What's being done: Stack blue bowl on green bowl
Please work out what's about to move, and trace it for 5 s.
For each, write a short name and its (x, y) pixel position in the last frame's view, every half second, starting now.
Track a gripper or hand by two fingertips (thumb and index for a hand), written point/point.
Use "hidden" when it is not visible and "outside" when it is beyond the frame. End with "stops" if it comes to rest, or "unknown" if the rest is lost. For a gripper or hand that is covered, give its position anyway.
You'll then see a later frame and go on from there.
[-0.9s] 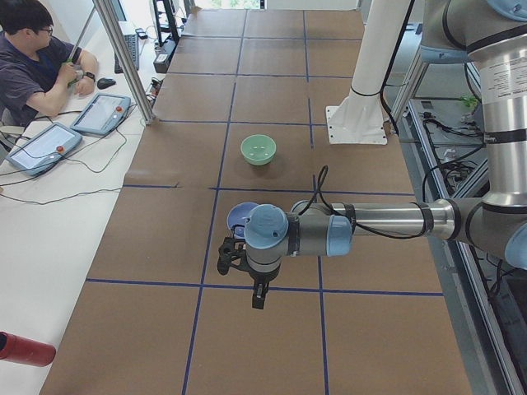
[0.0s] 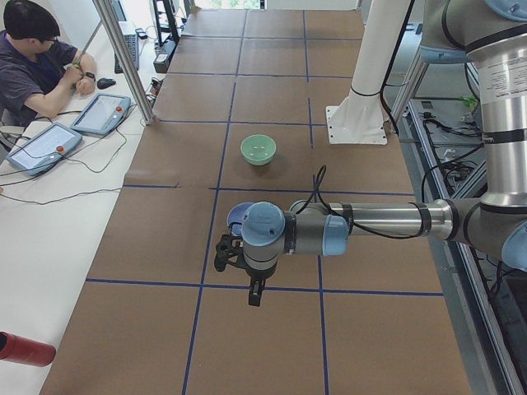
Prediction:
blue bowl: (245, 221) (245, 221) (245, 221) (245, 221) (246, 222) (248, 204) (245, 171) (250, 145) (255, 138) (257, 144) (258, 145)
robot gripper: (254, 305)/(255, 301) (252, 272)/(252, 267) (250, 259)/(250, 252) (248, 255)/(248, 247) (247, 249)/(248, 242) (249, 225)/(249, 221) (249, 188)/(249, 184) (258, 160)/(256, 156) (264, 150)/(262, 147) (267, 154)/(264, 152) (266, 156)/(264, 153)
hand on the left: (77, 67)/(82, 72) (79, 67)/(84, 72) (79, 68)/(84, 72) (80, 68)/(85, 72) (80, 68)/(85, 72) (80, 67)/(85, 71) (78, 66)/(82, 70) (77, 64)/(81, 68) (79, 63)/(83, 67) (80, 62)/(85, 65) (66, 52)/(70, 51)

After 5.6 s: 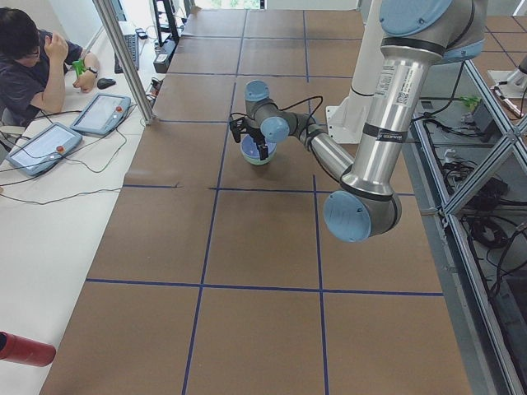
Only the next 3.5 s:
robot gripper: (265, 159)/(263, 155) (243, 195)/(243, 191) (232, 234)/(234, 230) (237, 261)/(239, 257) (242, 288)/(244, 283) (242, 298)/(244, 293) (240, 300)/(242, 295) (239, 301)/(241, 296)
hand on the left: (49, 39)/(51, 34) (78, 61)/(83, 65) (80, 64)/(85, 68) stops

